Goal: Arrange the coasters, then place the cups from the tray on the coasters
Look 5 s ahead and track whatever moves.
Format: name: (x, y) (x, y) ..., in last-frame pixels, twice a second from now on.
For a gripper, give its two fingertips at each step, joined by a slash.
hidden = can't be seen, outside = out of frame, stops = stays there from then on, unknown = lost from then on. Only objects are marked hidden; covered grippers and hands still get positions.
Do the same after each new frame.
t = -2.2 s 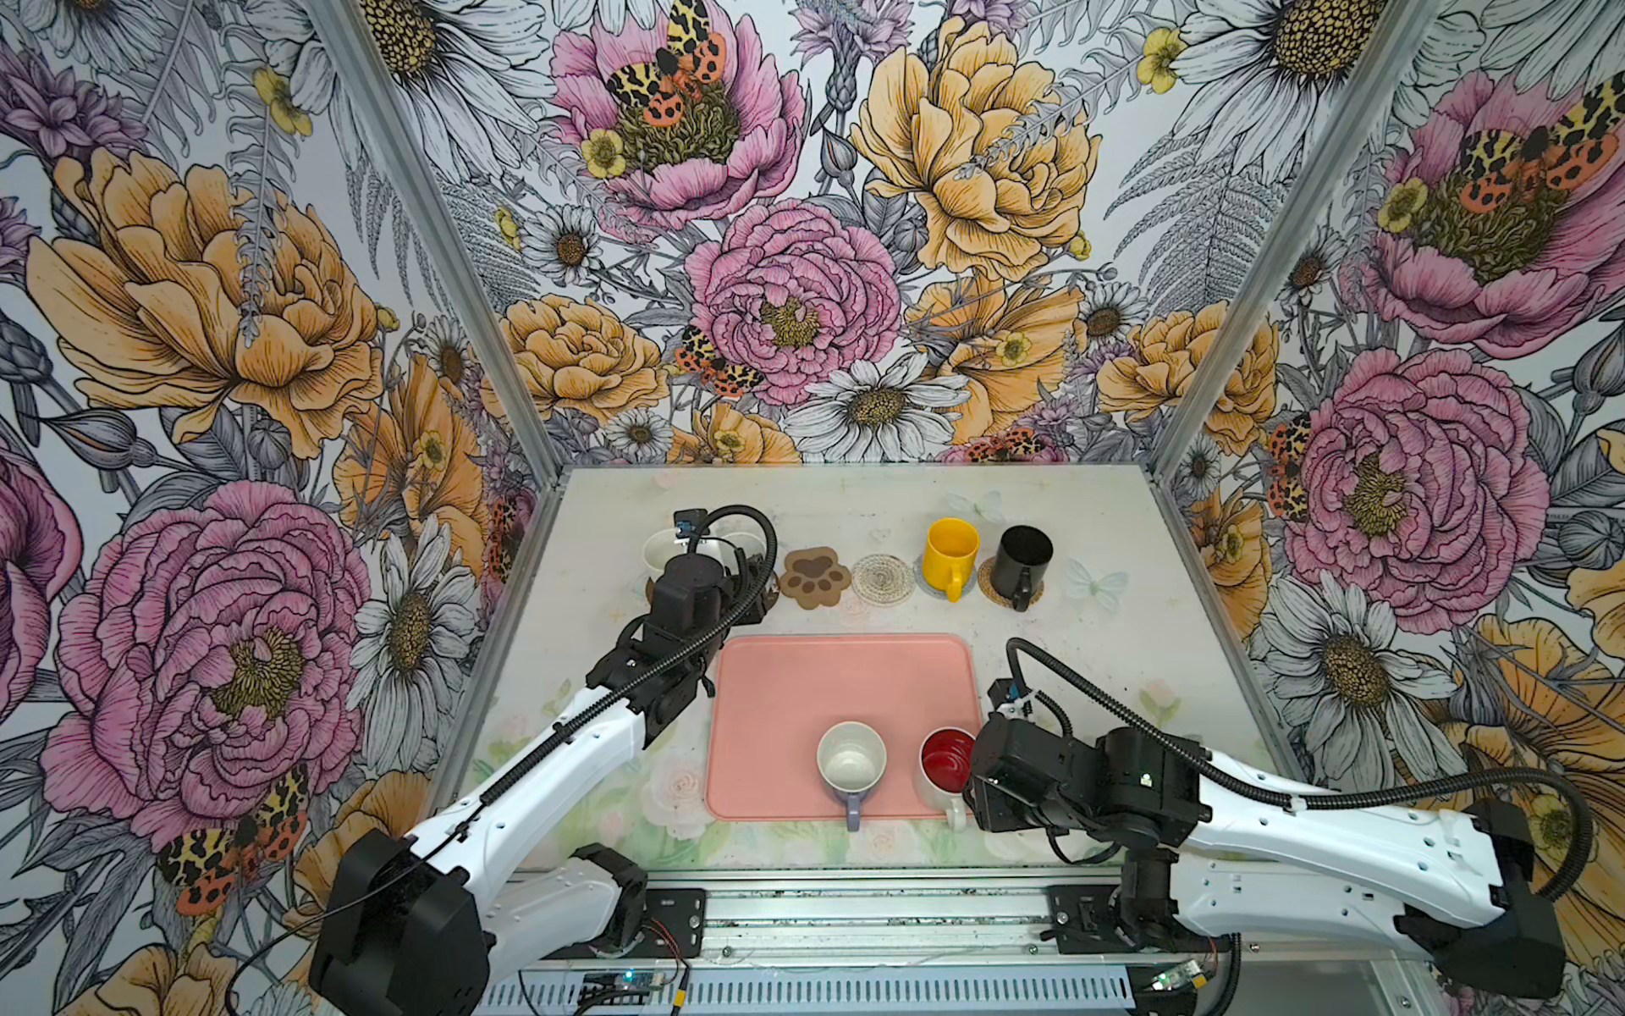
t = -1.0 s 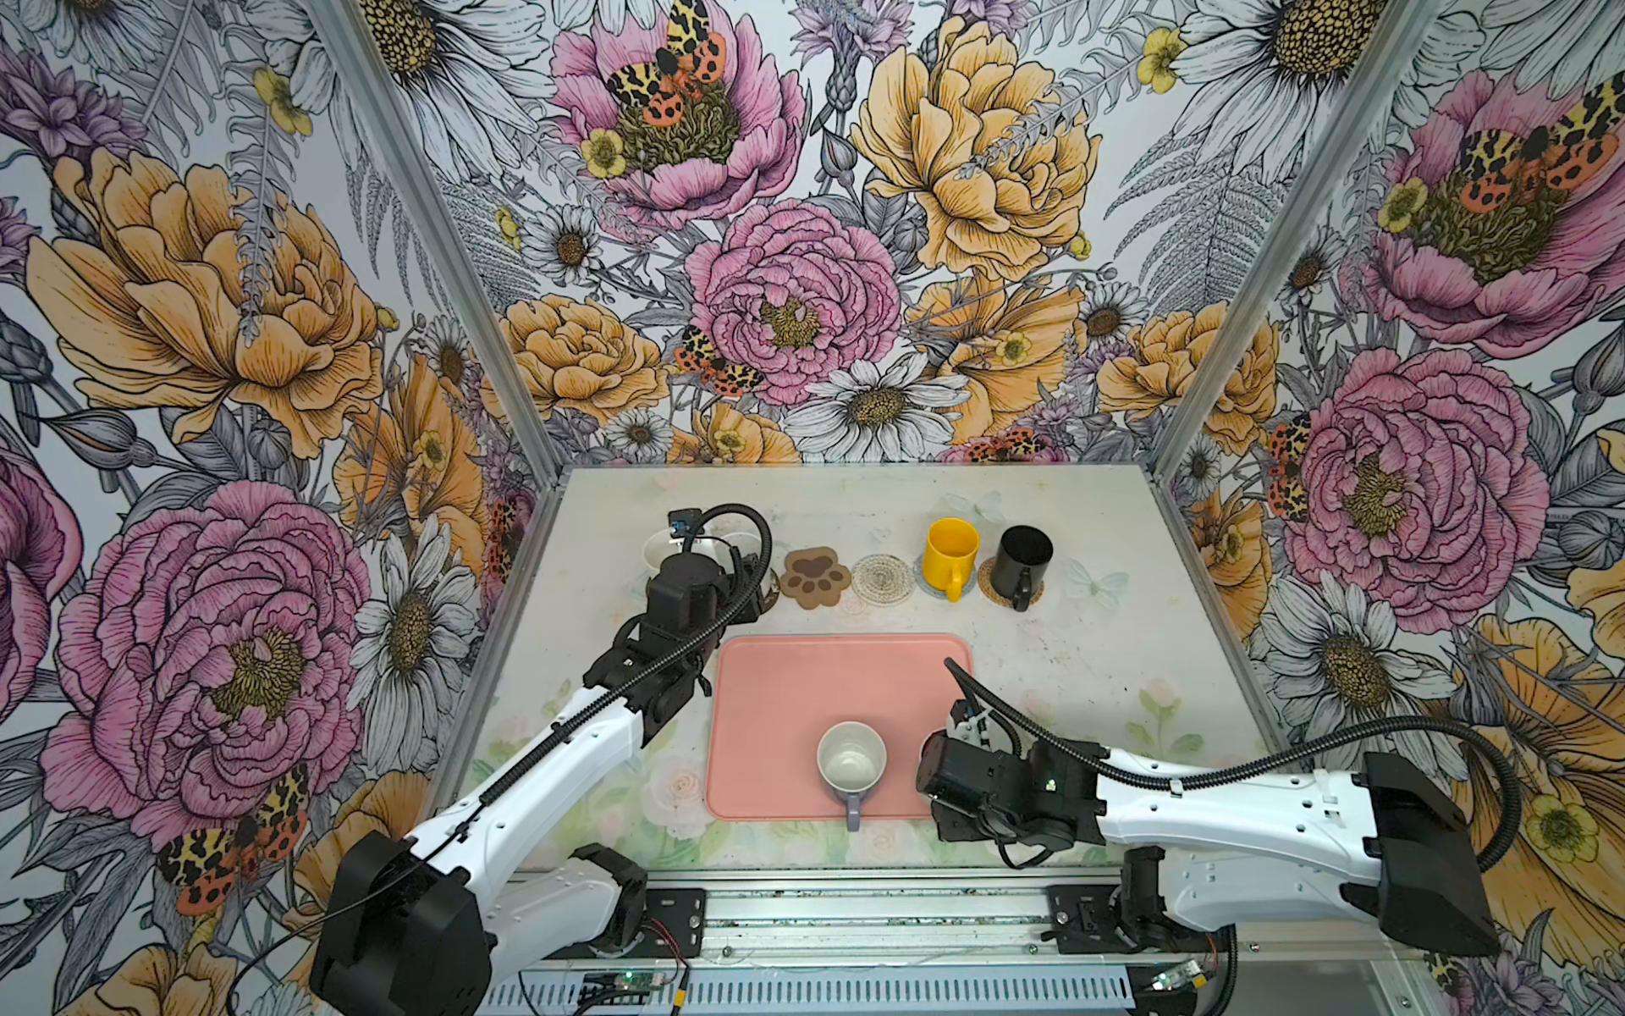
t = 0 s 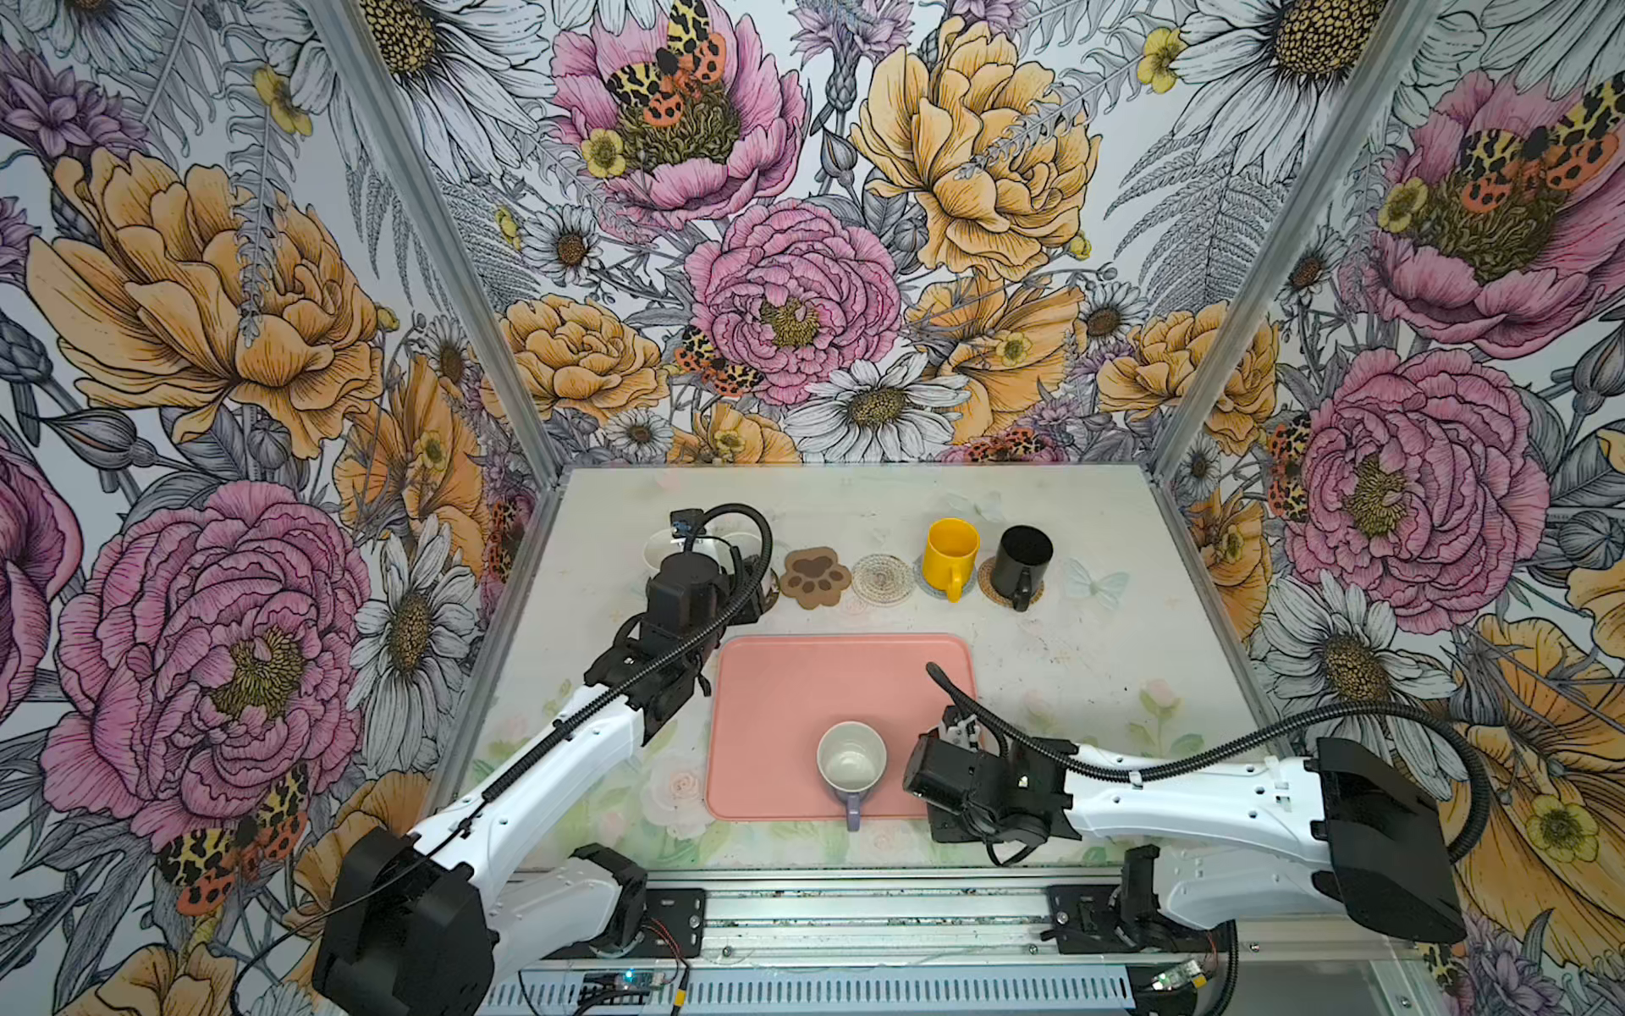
robot's right gripper: (936, 814)/(960, 812) (940, 810)/(953, 810) (938, 803)/(949, 803) (936, 800)/(947, 798) (934, 778)/(945, 777) (932, 734)/(942, 732) (920, 677)/(931, 675) (901, 617)/(911, 616) (884, 595)/(894, 593) stops

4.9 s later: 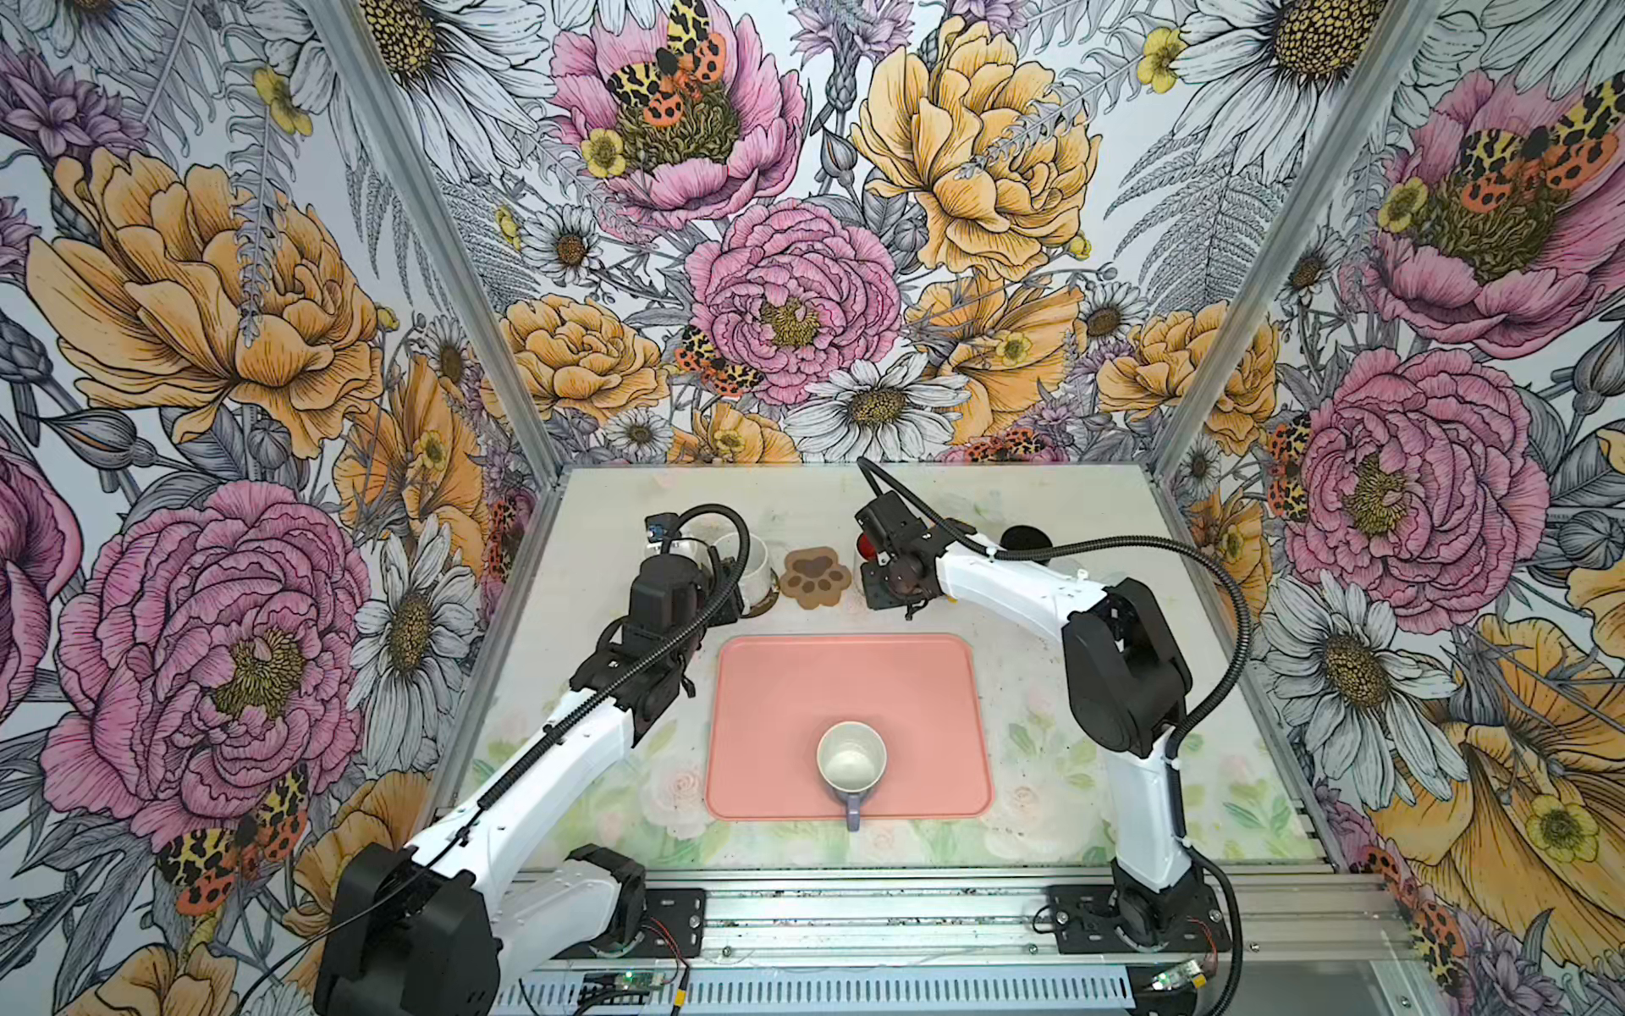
robot's left gripper: (693, 570)/(733, 563) (691, 572)/(730, 564) (690, 573)/(730, 565) (689, 573)/(729, 565) (687, 572)/(727, 564) (686, 572)/(726, 564) (684, 572)/(724, 564) (678, 573)/(718, 564) (681, 576)/(722, 567) (709, 581)/(751, 573) (749, 573)/(794, 569)
robot's right gripper: (883, 589)/(892, 588) (885, 592)/(894, 590) (886, 592)/(895, 590) (886, 594)/(895, 592) (886, 594)/(895, 593) (881, 597)/(902, 595) (881, 578)/(911, 574) (899, 528)/(934, 528) (917, 540)/(954, 547) (906, 545)/(937, 553) (920, 539)/(944, 543)

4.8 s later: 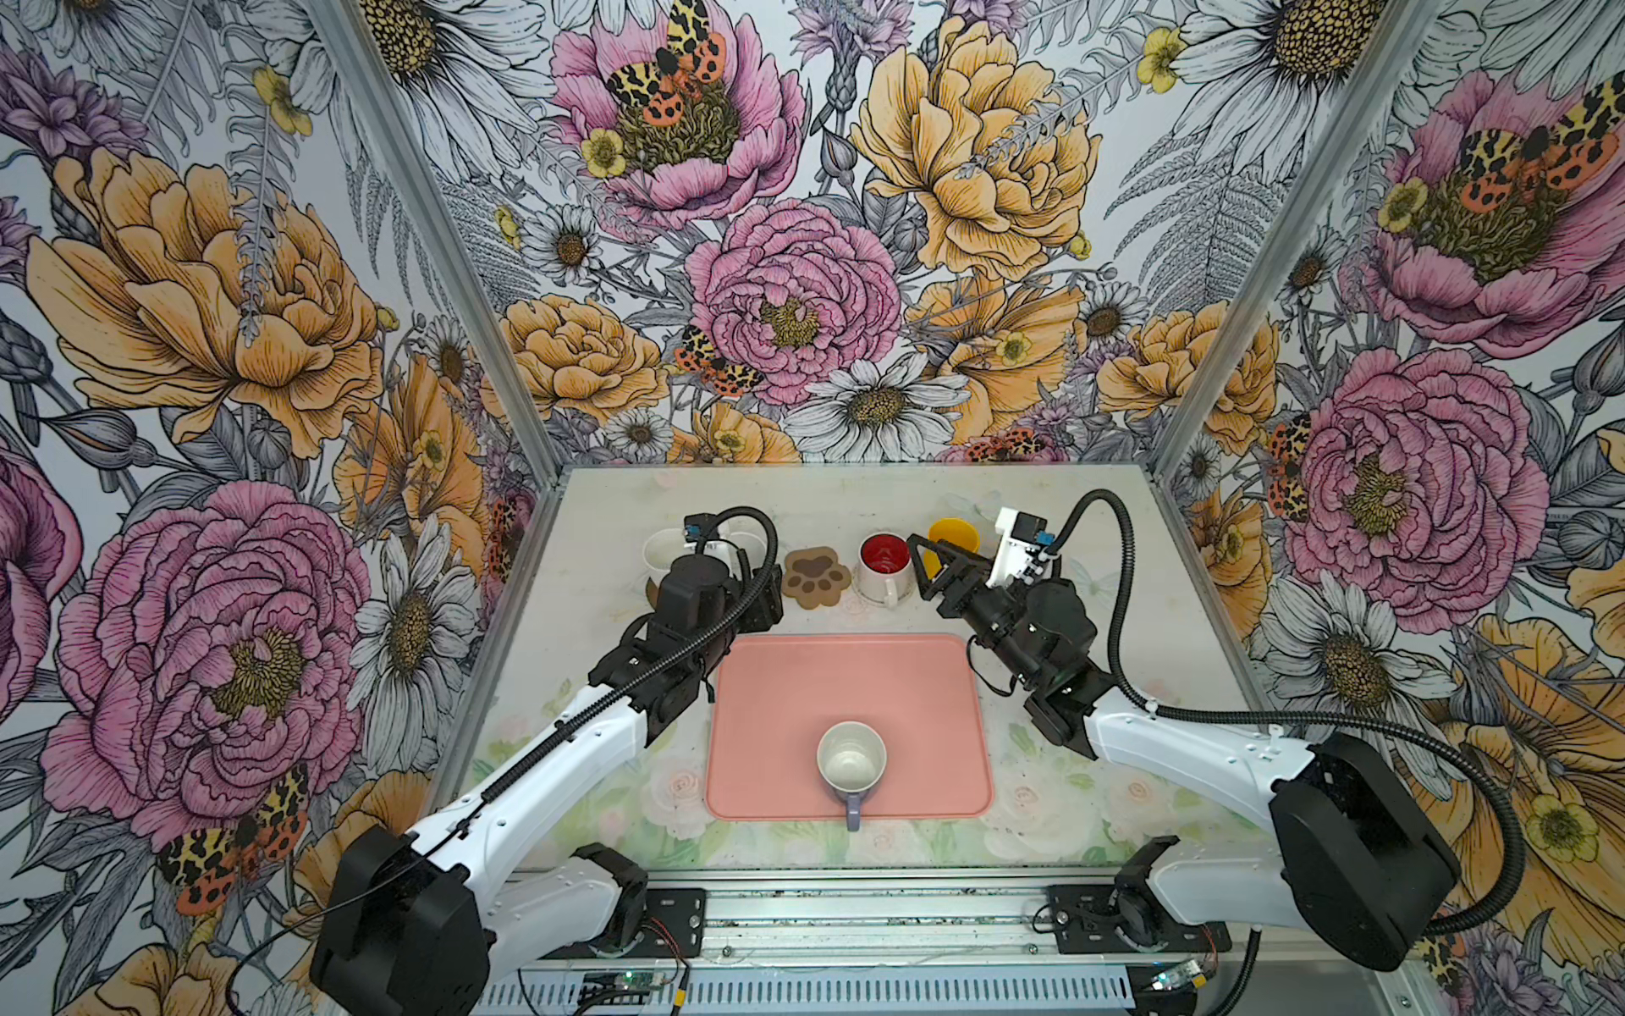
robot's left gripper: (736, 576)/(780, 571) (772, 578)/(817, 578) (797, 631)/(845, 639) (798, 697)/(845, 707) (811, 766)/(859, 782) (818, 795)/(867, 810) (826, 813)/(873, 826) (839, 816)/(875, 826) (842, 812)/(864, 816) stops
robot's right gripper: (913, 537)/(939, 543) (925, 541)/(951, 543) (941, 542)/(972, 547) (963, 555)/(1002, 567) (968, 556)/(1007, 569) (969, 559)/(1008, 572) (974, 556)/(1014, 570) (986, 551)/(1025, 566) stops

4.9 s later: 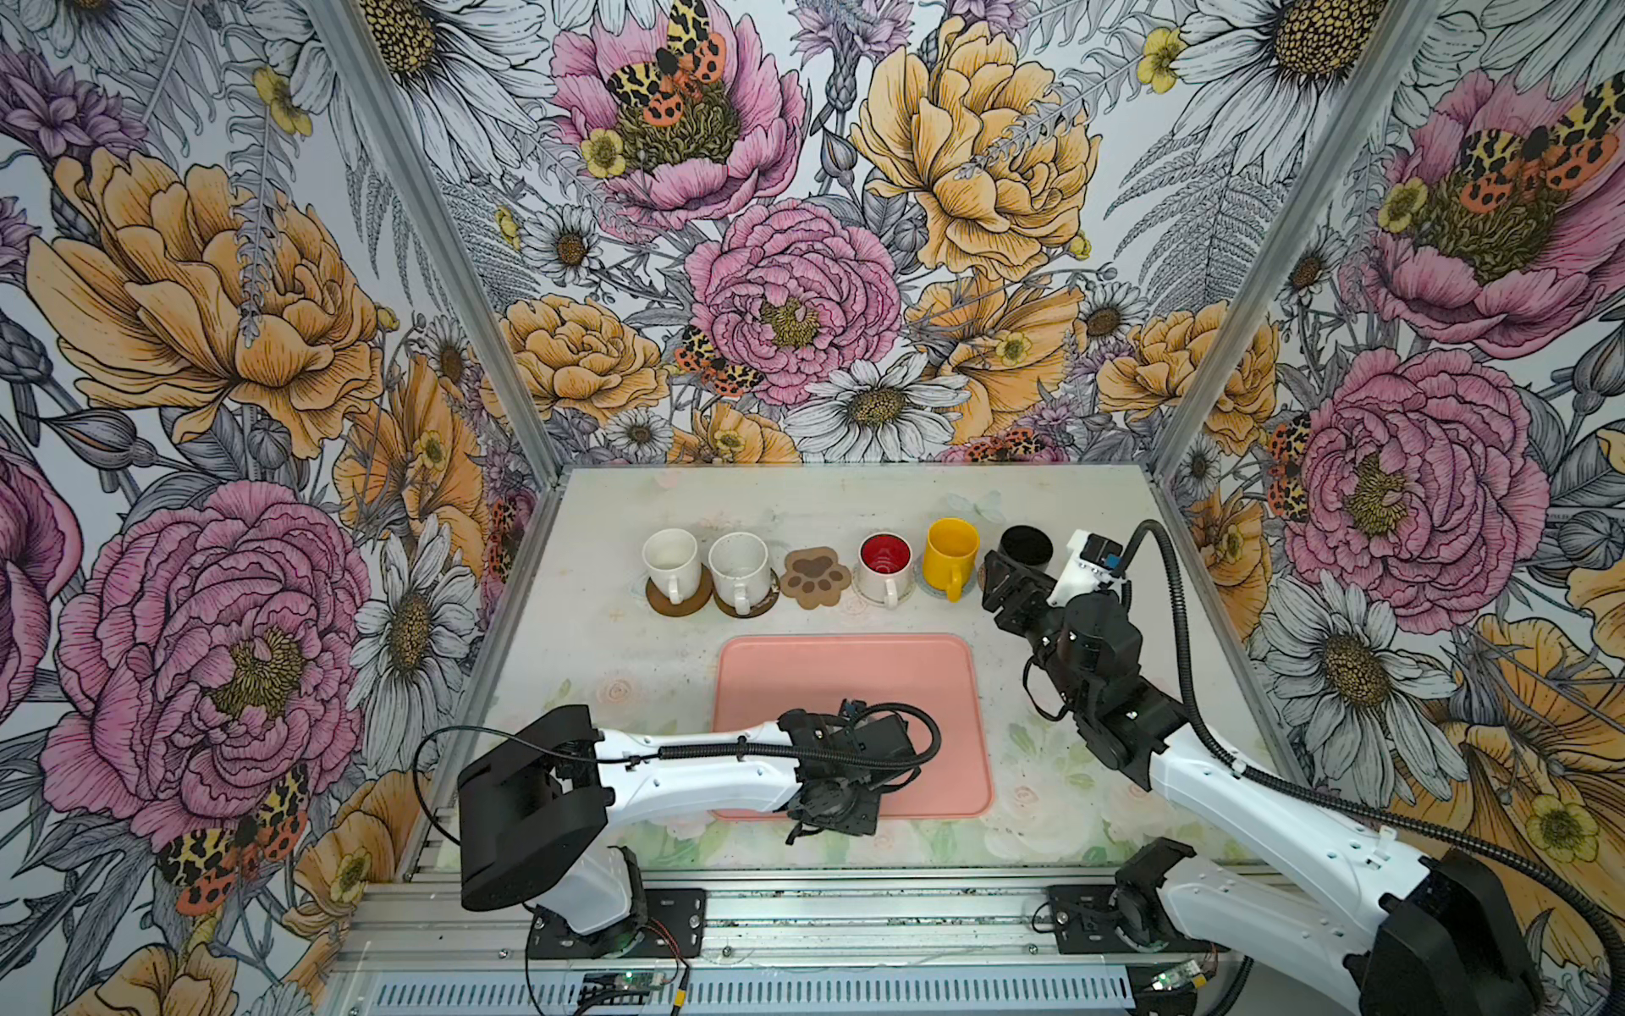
robot's left gripper: (839, 811)/(856, 814) (841, 806)/(850, 808) (837, 797)/(847, 799) (836, 785)/(845, 787) (835, 792)/(845, 794) (833, 790)/(848, 794) (833, 782)/(850, 787) (837, 781)/(851, 785) (840, 779)/(849, 782) (836, 762)/(845, 764) (816, 693)/(825, 694)

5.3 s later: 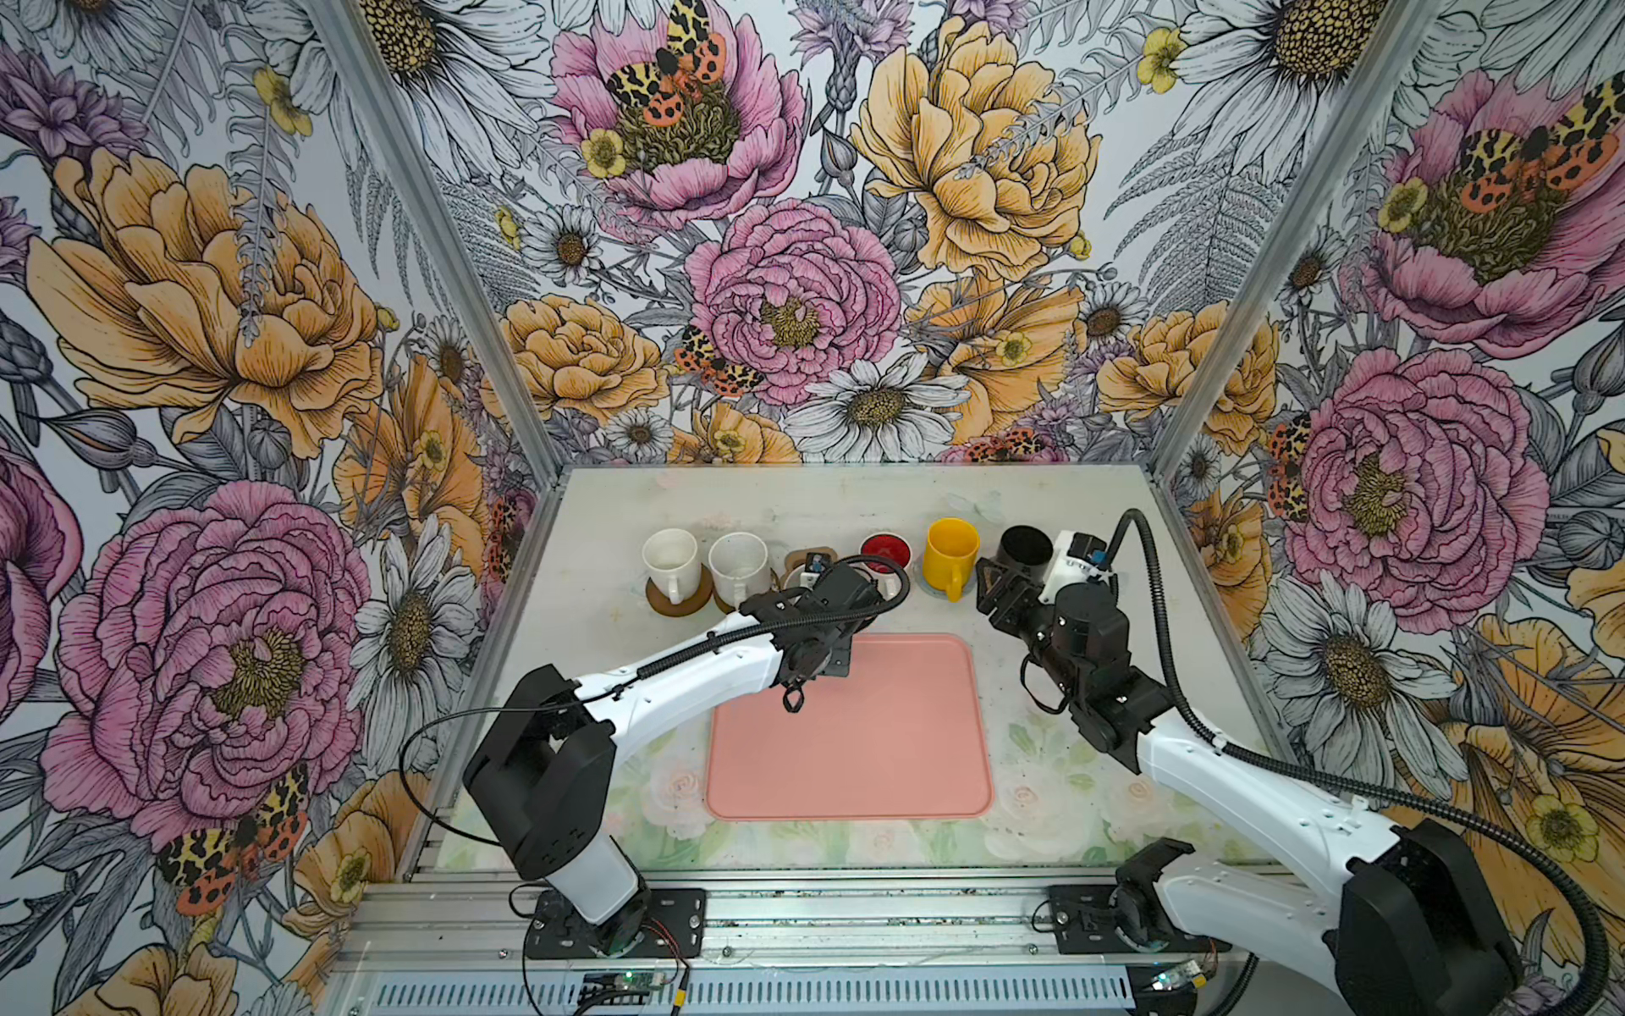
robot's left gripper: (809, 644)/(818, 645) (802, 587)/(811, 587) (799, 586)/(807, 586) (805, 581)/(813, 581) (813, 589)/(822, 590) (812, 594)/(821, 595) (808, 596)/(816, 597) (807, 598)/(815, 598) (810, 596)/(822, 597) (802, 593)/(830, 595) (802, 585)/(839, 588)

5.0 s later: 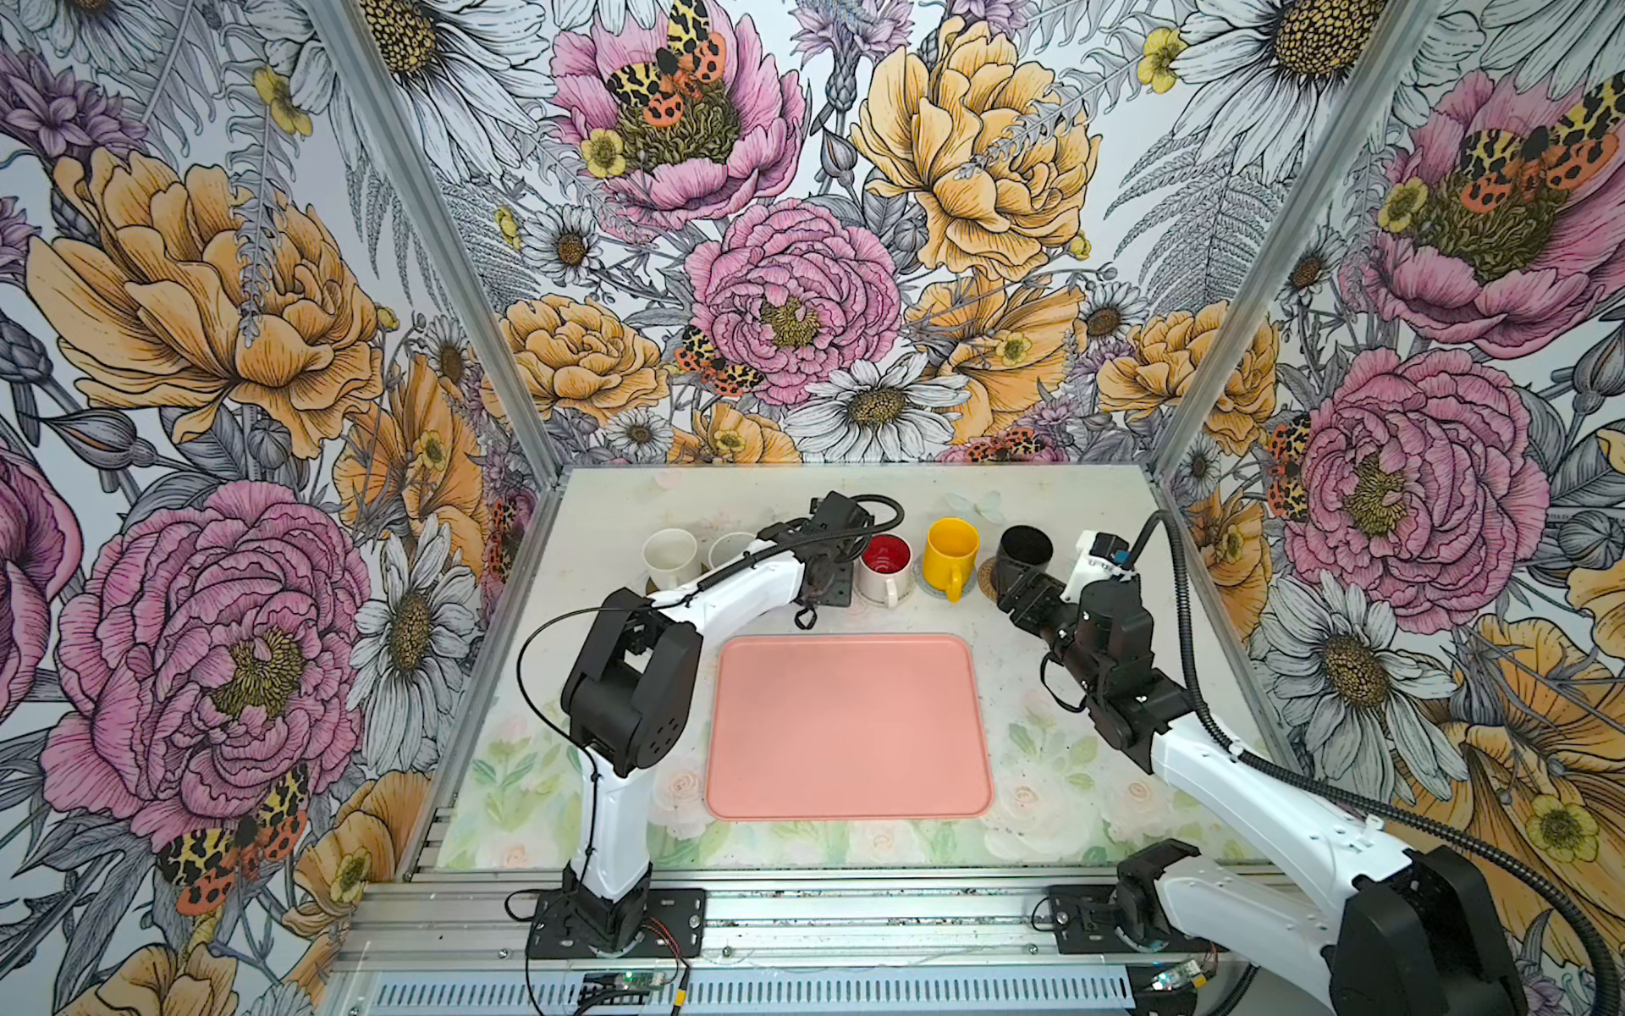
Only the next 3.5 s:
robot's left gripper: (802, 585)/(839, 588) (783, 558)/(828, 563) (685, 574)/(749, 571) (593, 614)/(662, 591) (579, 618)/(646, 596) (585, 611)/(650, 594) (594, 615)/(657, 601) (600, 591)/(662, 579)
robot's right gripper: (1000, 561)/(1034, 580) (999, 569)/(1033, 588) (996, 574)/(1032, 593) (1003, 567)/(1052, 581) (1060, 570)/(1124, 592) (1064, 601)/(1130, 613) stops

